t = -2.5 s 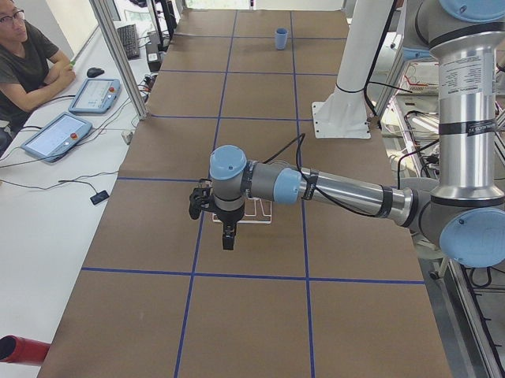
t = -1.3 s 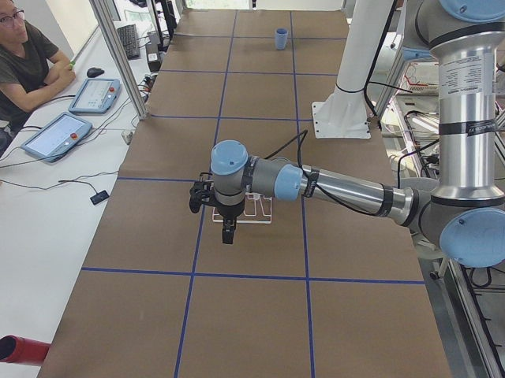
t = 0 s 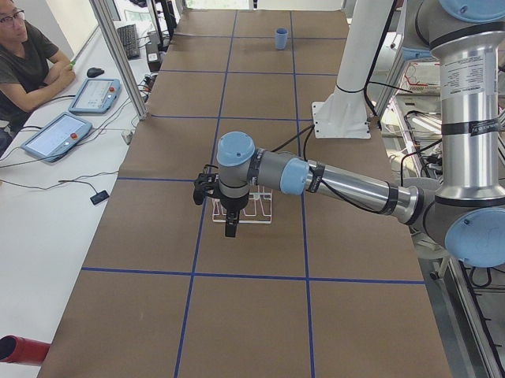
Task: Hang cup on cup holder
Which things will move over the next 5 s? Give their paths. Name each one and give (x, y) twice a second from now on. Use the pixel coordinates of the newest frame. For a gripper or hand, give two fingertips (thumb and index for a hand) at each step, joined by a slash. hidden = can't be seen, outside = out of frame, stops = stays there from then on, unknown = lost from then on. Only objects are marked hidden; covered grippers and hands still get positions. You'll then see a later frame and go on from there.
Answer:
light blue cup: (281, 39) (281, 39) (281, 39) (281, 39) (281, 39) (281, 39) (281, 39) (280, 37) (278, 34) (273, 31) (256, 28)
robot's left gripper: (231, 235)/(236, 210) (232, 233)/(236, 208) (232, 232)/(236, 207) (232, 232)/(236, 207) (232, 233)/(236, 208) (231, 233)/(235, 207) (231, 232)/(235, 207) (231, 232)/(235, 207) (231, 232)/(235, 206) (226, 224)/(231, 199) (213, 183)/(215, 158)
robot's right gripper: (256, 9)/(256, 4) (265, 14)/(263, 9) (273, 21)/(272, 16) (278, 25)/(277, 19) (281, 28)/(279, 22) (282, 31)/(280, 25) (283, 33)/(281, 28) (282, 34)/(281, 31) (280, 31)/(280, 30) (275, 26)/(274, 26) (258, 25)/(258, 25)

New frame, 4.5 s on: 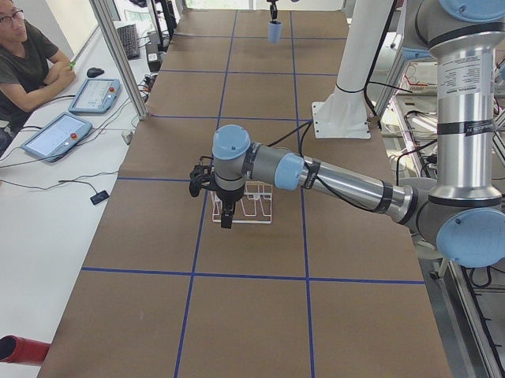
light blue cup: (275, 31) (257, 29) (241, 26) (242, 28) (238, 31) (234, 33) (235, 34) (242, 32) (247, 28) (250, 27) (254, 26)
hand on the left: (71, 65)/(75, 72) (71, 65)/(75, 72) (71, 65)/(75, 72) (71, 65)/(75, 72) (67, 64)/(71, 71) (62, 64)/(66, 70) (60, 63)/(65, 69) (62, 62)/(67, 69) (63, 62)/(69, 70) (59, 66)/(66, 72) (54, 69)/(64, 75)
hand on the right: (48, 75)/(44, 82) (48, 75)/(44, 82) (48, 75)/(44, 82) (47, 76)/(43, 83) (48, 76)/(46, 82) (49, 76)/(50, 82) (50, 76)/(52, 82) (50, 76)/(52, 82) (51, 74)/(54, 79) (58, 66)/(62, 69) (66, 59)/(71, 59)
robot's left gripper: (228, 226)/(232, 201) (214, 187)/(216, 162) (210, 141)/(210, 119) (219, 108)/(218, 87) (217, 98)/(216, 75) (222, 93)/(219, 70) (224, 88)/(221, 65) (229, 76)/(224, 53) (237, 59)/(228, 37) (244, 51)/(233, 30) (252, 49)/(240, 29)
robot's right gripper: (275, 26)/(275, 26) (260, 25)/(260, 25) (245, 22)/(245, 22) (245, 25)/(246, 25) (246, 30)/(246, 30) (238, 32)/(238, 32) (236, 38)/(237, 38) (248, 38)/(249, 39) (254, 32)/(254, 33) (256, 30)/(256, 31) (260, 31)/(260, 32)

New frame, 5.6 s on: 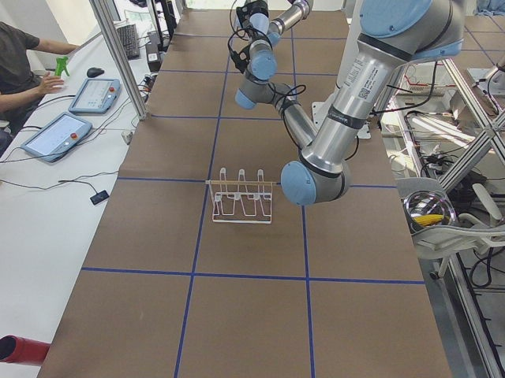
light blue cup: (258, 24) (263, 24) (268, 23) (268, 22) (269, 22) (269, 22) (268, 23) (261, 26) (252, 29) (232, 50) (205, 80)
hand on the right: (74, 50)/(80, 48) (74, 50)/(80, 48) (74, 51)/(80, 49) (65, 60)/(70, 61) (56, 70)/(60, 73) stops
robot's left gripper: (261, 45)/(250, 25) (266, 44)/(254, 25) (271, 44)/(259, 25) (271, 39)/(257, 22) (271, 40)/(257, 23) (272, 39)/(259, 23) (272, 37)/(261, 24) (273, 39)/(262, 26) (262, 44)/(252, 31) (233, 57)/(226, 40) (208, 88)/(204, 68)
robot's right gripper: (262, 34)/(262, 35) (267, 32)/(267, 33) (271, 32)/(271, 33) (272, 32)/(273, 33) (272, 32)/(272, 33) (271, 32)/(271, 33) (270, 29)/(271, 35) (268, 19)/(272, 39) (258, 13)/(261, 33) (235, 17)/(235, 32) (227, 19)/(226, 26)

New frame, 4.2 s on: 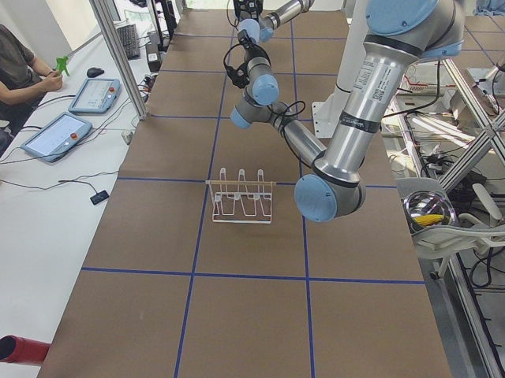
light blue cup: (249, 31) (222, 61) (195, 91) (194, 114) (201, 135) (208, 151) (214, 155) (220, 158) (221, 162) (223, 165) (224, 168)
robot's left gripper: (251, 47)/(241, 33) (224, 66)/(218, 48) (199, 98)/(196, 78) (187, 126)/(188, 108) (200, 144)/(203, 129) (209, 157)/(213, 143) (216, 159)/(219, 146) (217, 158)/(220, 146) (217, 162)/(220, 149) (220, 166)/(223, 153) (219, 170)/(223, 157)
robot's right gripper: (250, 13)/(252, 32) (230, 18)/(229, 31) (225, 16)/(224, 21) (221, 9)/(219, 8) (226, 10)/(222, 5) (232, 5)/outside outside stops

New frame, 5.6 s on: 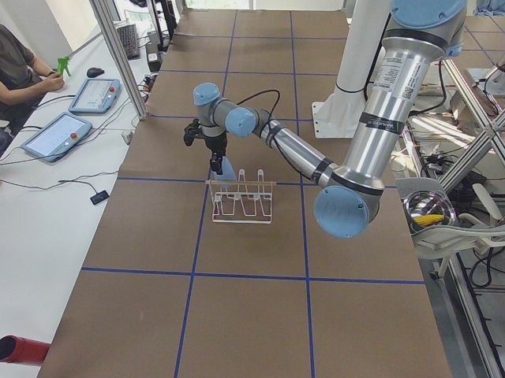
robot's left gripper: (220, 174)/(224, 161) (218, 176)/(223, 160) (215, 169)/(220, 152) (194, 181)/(204, 162) (185, 222)/(196, 199) (199, 241)/(207, 215) (215, 245)/(221, 218) (217, 246)/(223, 219) (220, 249)/(225, 222) (222, 250)/(227, 223) (222, 242)/(227, 215)

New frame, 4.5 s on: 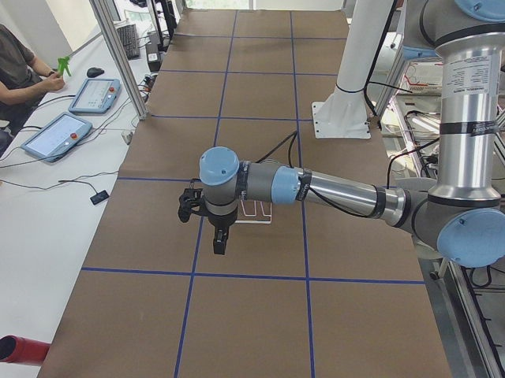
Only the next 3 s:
robot's left gripper: (222, 250)/(227, 223) (222, 243)/(227, 216) (221, 237)/(227, 210) (221, 235)/(227, 208) stops

